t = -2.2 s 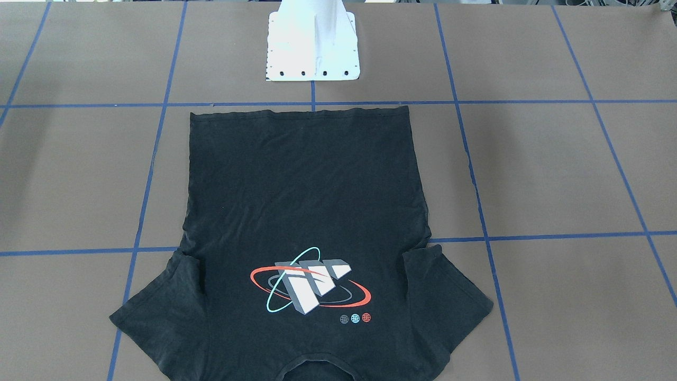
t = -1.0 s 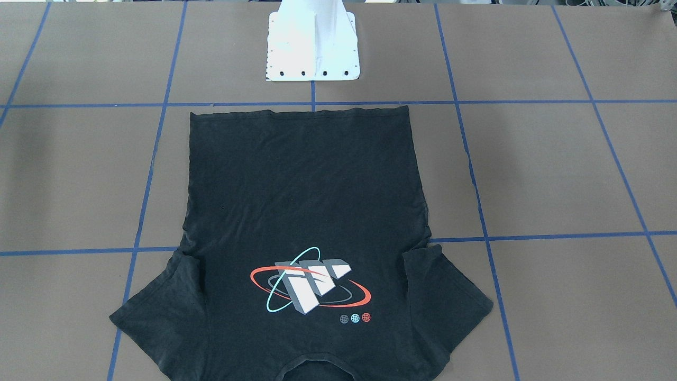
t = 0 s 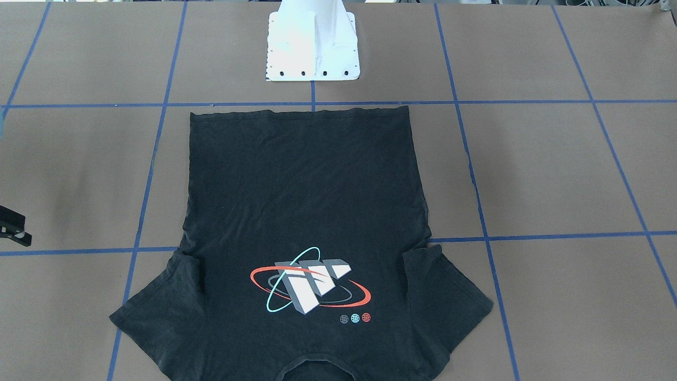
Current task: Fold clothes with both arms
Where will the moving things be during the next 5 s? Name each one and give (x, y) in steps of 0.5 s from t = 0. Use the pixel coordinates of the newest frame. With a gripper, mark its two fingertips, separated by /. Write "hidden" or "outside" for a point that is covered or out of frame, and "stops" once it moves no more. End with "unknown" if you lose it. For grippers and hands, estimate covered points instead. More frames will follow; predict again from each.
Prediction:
robot's left gripper: outside outside outside outside outside outside outside outside outside outside outside/(675, 238)
robot's right gripper: (28, 242)/outside (98, 279)/(54, 293) (136, 304)/(95, 316) (136, 309)/(98, 320) (134, 312)/(105, 319) (124, 318)/(124, 318) (148, 321)/(147, 321) (223, 309)/(223, 310) (252, 318)/(252, 318) (258, 320)/(258, 321) (269, 321)/(240, 327)

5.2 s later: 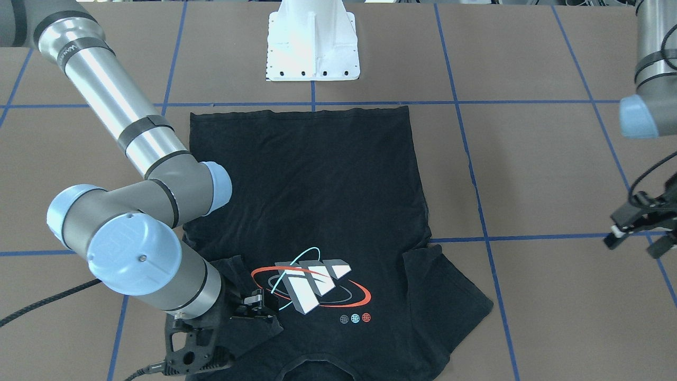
robot's left gripper: (655, 256)/(613, 247) (542, 287)/(505, 281) (514, 307)/(478, 304) (507, 307)/(473, 305) (502, 311)/(470, 311) (495, 310)/(468, 309) (493, 310)/(469, 309) (480, 311)/(478, 311) (459, 301)/(458, 301) (402, 297)/(401, 297) (364, 308)/(363, 308)
robot's right gripper: (269, 318)/(224, 326) (247, 299)/(201, 304) (247, 293)/(202, 297) (253, 290)/(208, 295) (256, 289)/(211, 293) stops

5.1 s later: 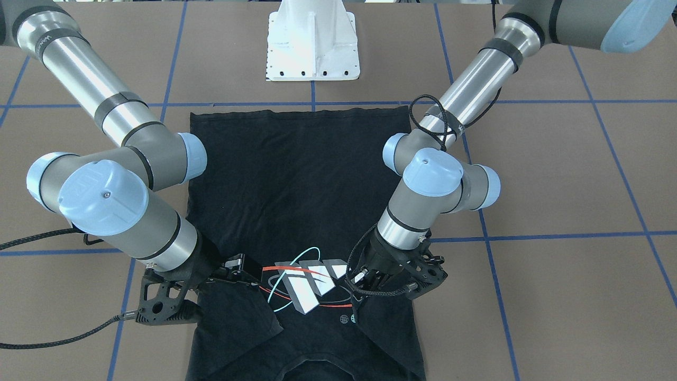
robot's left gripper: (357, 306)/(357, 306) (351, 300)/(346, 303) (363, 270)/(334, 278) (418, 206)/(387, 208) (467, 153)/(436, 149) (477, 144)/(447, 139) stops
robot's right gripper: (256, 287)/(212, 291) (253, 287)/(209, 291) (245, 275)/(202, 278) (215, 203)/(175, 205) (203, 142)/(167, 145) (211, 117)/(177, 118) (209, 111)/(177, 112) (210, 113)/(183, 114) (210, 116)/(184, 116) (208, 118)/(185, 118) (203, 118)/(193, 118)

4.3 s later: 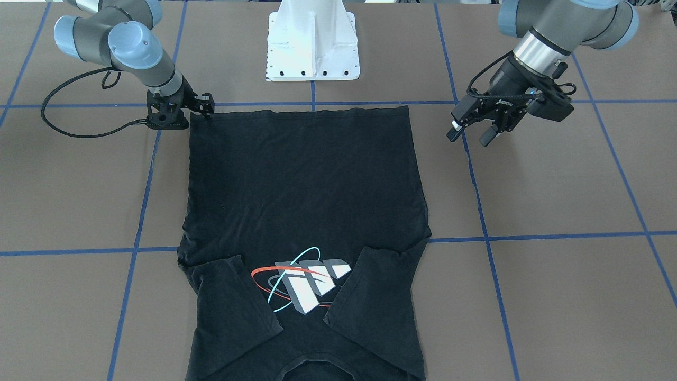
robot's left gripper: (480, 145)/(450, 141) (481, 146)/(451, 141) (481, 146)/(451, 142) (479, 146)/(449, 141) (459, 131)/(431, 127) (429, 113)/(404, 110) (424, 115)/(400, 114) (417, 110)/(392, 109) (407, 105)/(382, 103) stops
robot's right gripper: (208, 117)/(184, 118) (208, 118)/(187, 118) (200, 118)/(197, 118) (201, 115)/(200, 115) (206, 106)/(206, 106) stops

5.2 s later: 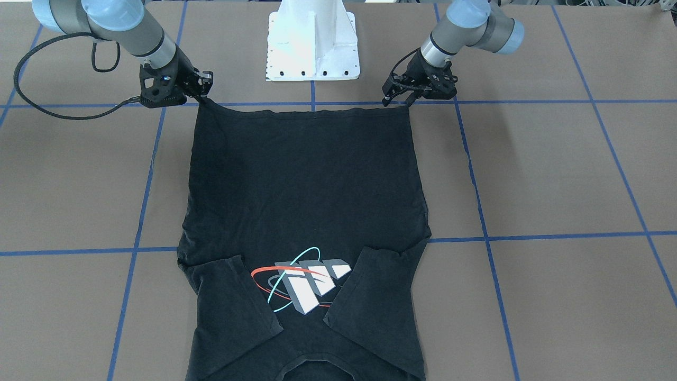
robot's left gripper: (405, 106)/(383, 105) (402, 106)/(382, 105) (395, 105)/(383, 104) (402, 107)/(386, 107) (410, 109)/(391, 110) (410, 102)/(390, 103) (411, 105)/(391, 107) (411, 107)/(391, 109) (408, 109)/(390, 110) (401, 111)/(391, 112) (397, 113)/(397, 113)

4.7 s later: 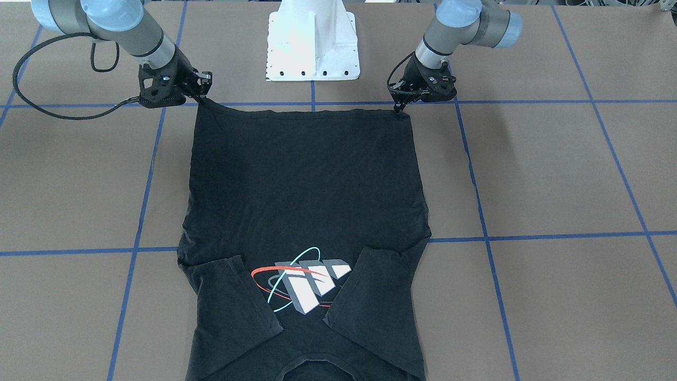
black printed T-shirt: (305, 252) (300, 239) (295, 226) (295, 202) (297, 183) (297, 189) (298, 194) (297, 209) (296, 225) (295, 234) (295, 236)
robot's left gripper: (397, 112)/(395, 112) (397, 113)/(397, 113) (401, 95)/(401, 95) (402, 62)/(402, 62) (390, 30)/(389, 30) (391, 43)/(391, 43) (416, 62)/(415, 62) (416, 118)/(415, 118) (419, 159)/(419, 159) (421, 190)/(420, 190) (431, 210)/(431, 210)
robot's right gripper: (204, 102)/(203, 102) (204, 101)/(203, 101) (191, 81)/(190, 81) (182, 55)/(181, 55) (179, 39)/(179, 40) (167, 59)/(166, 59) (156, 95)/(155, 95) (140, 154)/(139, 154) (144, 201)/(143, 200) (139, 217)/(138, 217) (133, 228)/(133, 227)

